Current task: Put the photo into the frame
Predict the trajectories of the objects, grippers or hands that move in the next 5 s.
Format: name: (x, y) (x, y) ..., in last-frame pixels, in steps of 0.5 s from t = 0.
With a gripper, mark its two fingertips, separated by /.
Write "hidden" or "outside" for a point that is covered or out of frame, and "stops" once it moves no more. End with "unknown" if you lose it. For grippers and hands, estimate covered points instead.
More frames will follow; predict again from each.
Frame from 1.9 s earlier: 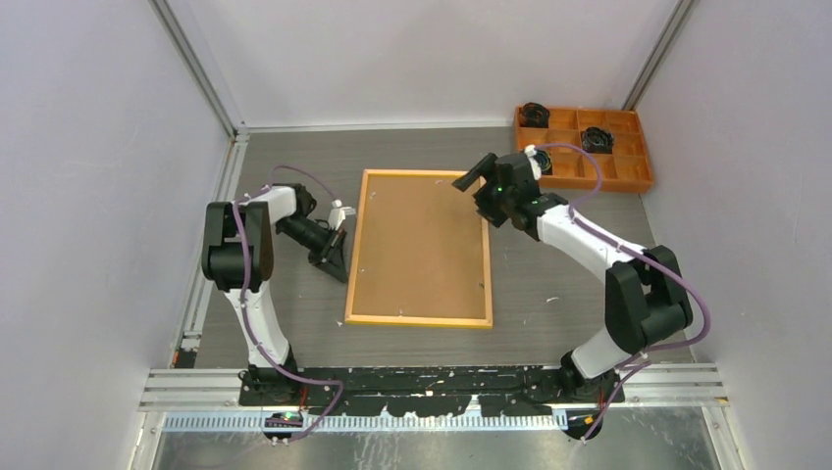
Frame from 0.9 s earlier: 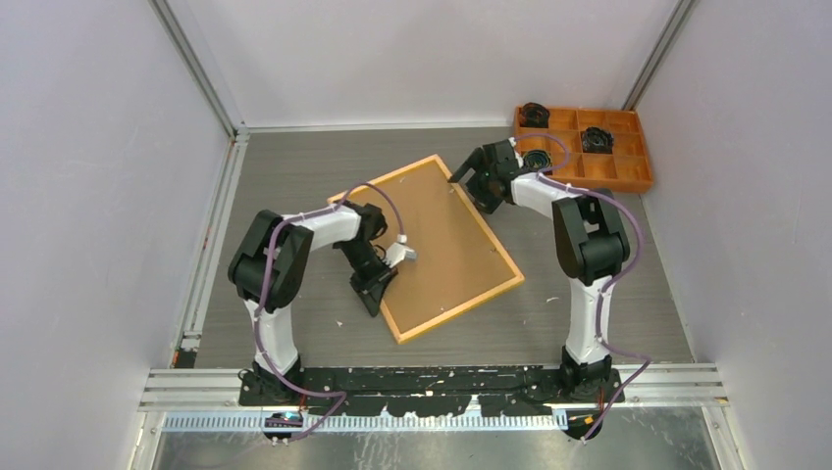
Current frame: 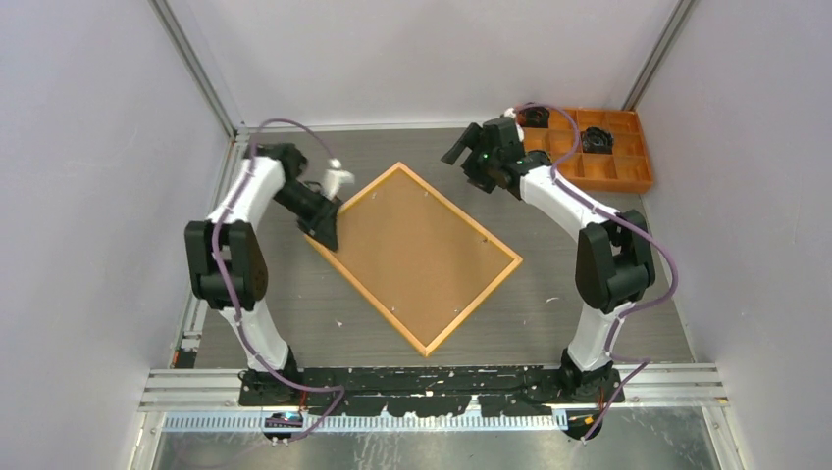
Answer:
robot's left gripper: (335, 247)/(338, 249) (306, 232)/(309, 232) (310, 232)/(311, 232) stops
robot's right gripper: (443, 161)/(468, 180) (351, 223)/(376, 231) (328, 240)/(351, 247) (319, 241)/(340, 248) (315, 242)/(336, 249) (314, 241)/(335, 247) (321, 238)/(340, 243) (315, 242)/(333, 247) stops

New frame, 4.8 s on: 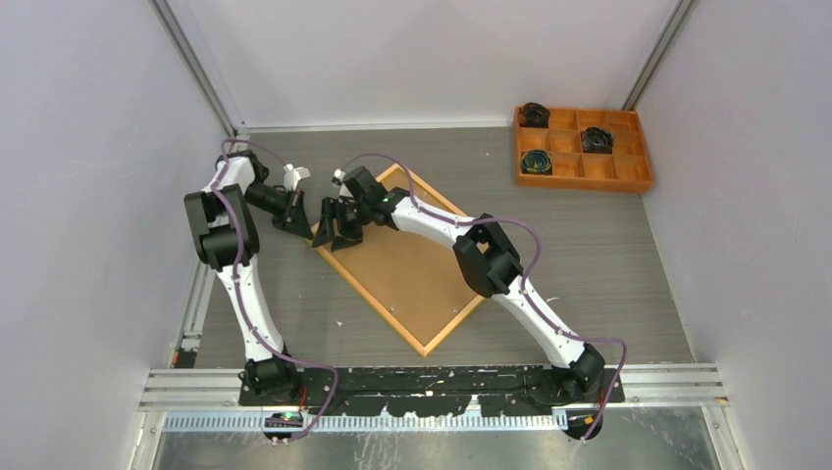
robot's left gripper: (314, 237)/(314, 237) (314, 237)/(314, 237) (314, 237)/(314, 237) (314, 240)/(314, 240) (310, 226)/(310, 226) (321, 217)/(322, 217) (330, 237)/(330, 237) (323, 280)/(323, 281) (325, 251)/(326, 251) (333, 254)/(333, 253) (333, 253)/(333, 253)
robot's right gripper: (313, 248)/(330, 250) (309, 247)/(326, 248) (311, 250)/(326, 251) (308, 253)/(329, 253) (407, 200)/(432, 217) (471, 272)/(497, 295) (471, 277)/(498, 300) (475, 227)/(503, 247) (436, 196)/(464, 212) (355, 225)/(378, 233) (333, 231)/(353, 239)

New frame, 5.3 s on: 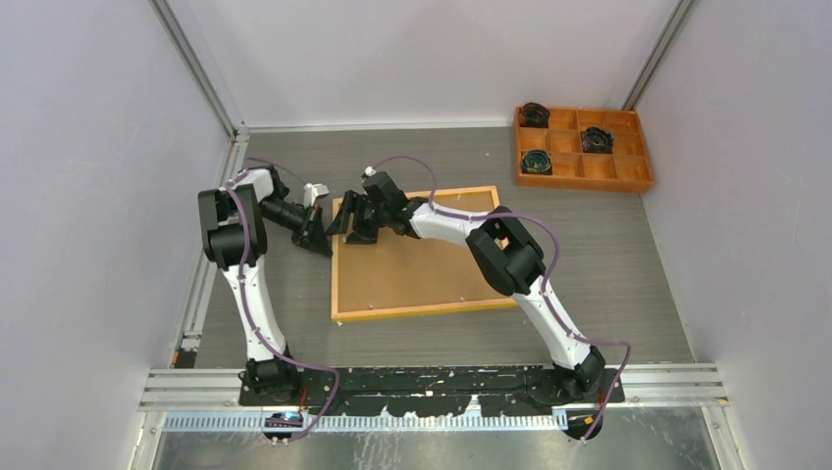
robot's left gripper: (333, 253)/(333, 253) (333, 253)/(333, 253) (333, 254)/(333, 253) (319, 243)/(326, 243) (310, 259)/(327, 267) (311, 269)/(328, 282) (311, 280)/(326, 303) (307, 278)/(319, 317) (312, 279)/(317, 321) stops
robot's right gripper: (328, 235)/(346, 242) (326, 233)/(343, 240) (326, 232)/(343, 240) (376, 286)/(402, 275) (409, 326)/(430, 301) (412, 324)/(425, 299) (407, 309)/(407, 308) (387, 297)/(387, 296) (380, 303)/(390, 288) (395, 319)/(405, 303) (395, 316)/(405, 300)

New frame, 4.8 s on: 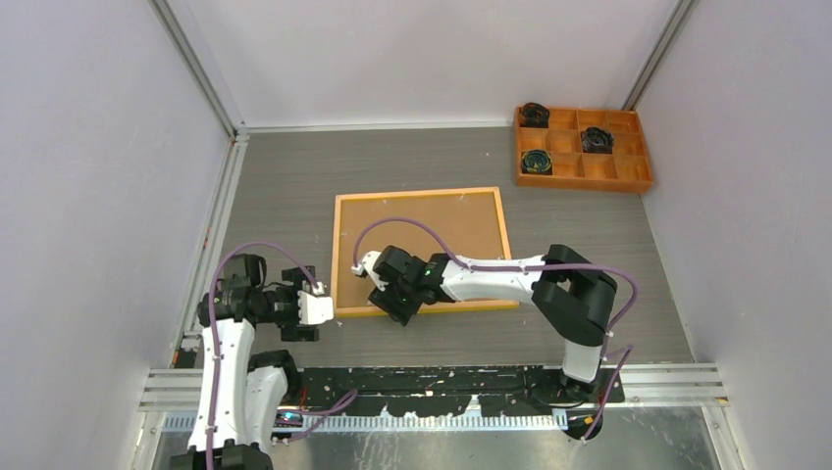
yellow picture frame with photo: (421, 251) (428, 256) (427, 268) (426, 276) (425, 277) (426, 273) (426, 270) (419, 251) (411, 219) (439, 184) (423, 204)
robot's left gripper: (315, 282)/(318, 324) (316, 281)/(319, 323) (324, 269)/(324, 309) (329, 260)/(327, 289) (328, 264)/(327, 278) (324, 259)/(323, 271) (323, 257)/(323, 268) (304, 205)/(326, 245) (279, 179)/(315, 201) (289, 197)/(320, 213) (305, 224)/(329, 239)
robot's right gripper: (395, 317)/(405, 300) (395, 307)/(397, 305) (380, 298)/(381, 297) (364, 297)/(365, 295) (360, 299)/(377, 277) (399, 327)/(416, 285) (410, 312)/(416, 289) (403, 285)/(409, 273) (391, 202)/(400, 197) (439, 144)/(447, 146) (472, 155)/(478, 159)

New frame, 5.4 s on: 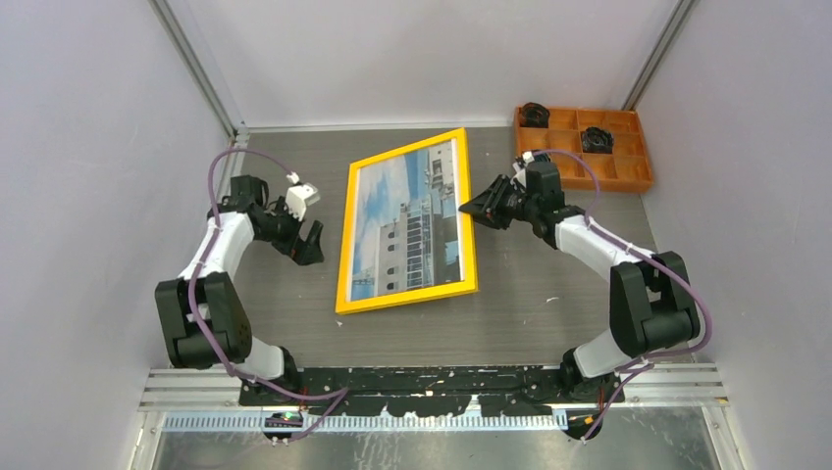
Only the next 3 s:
robot's left gripper: (300, 240)/(323, 257) (294, 250)/(317, 269) (295, 251)/(319, 269) (294, 254)/(319, 270) (281, 233)/(311, 237) (289, 239)/(318, 238) (304, 228)/(335, 233)
robot's right gripper: (463, 209)/(467, 214) (457, 220)/(460, 225) (456, 235)/(461, 242) (454, 224)/(473, 242) (531, 197)/(567, 213) (566, 222)/(601, 238) (554, 226)/(589, 238)

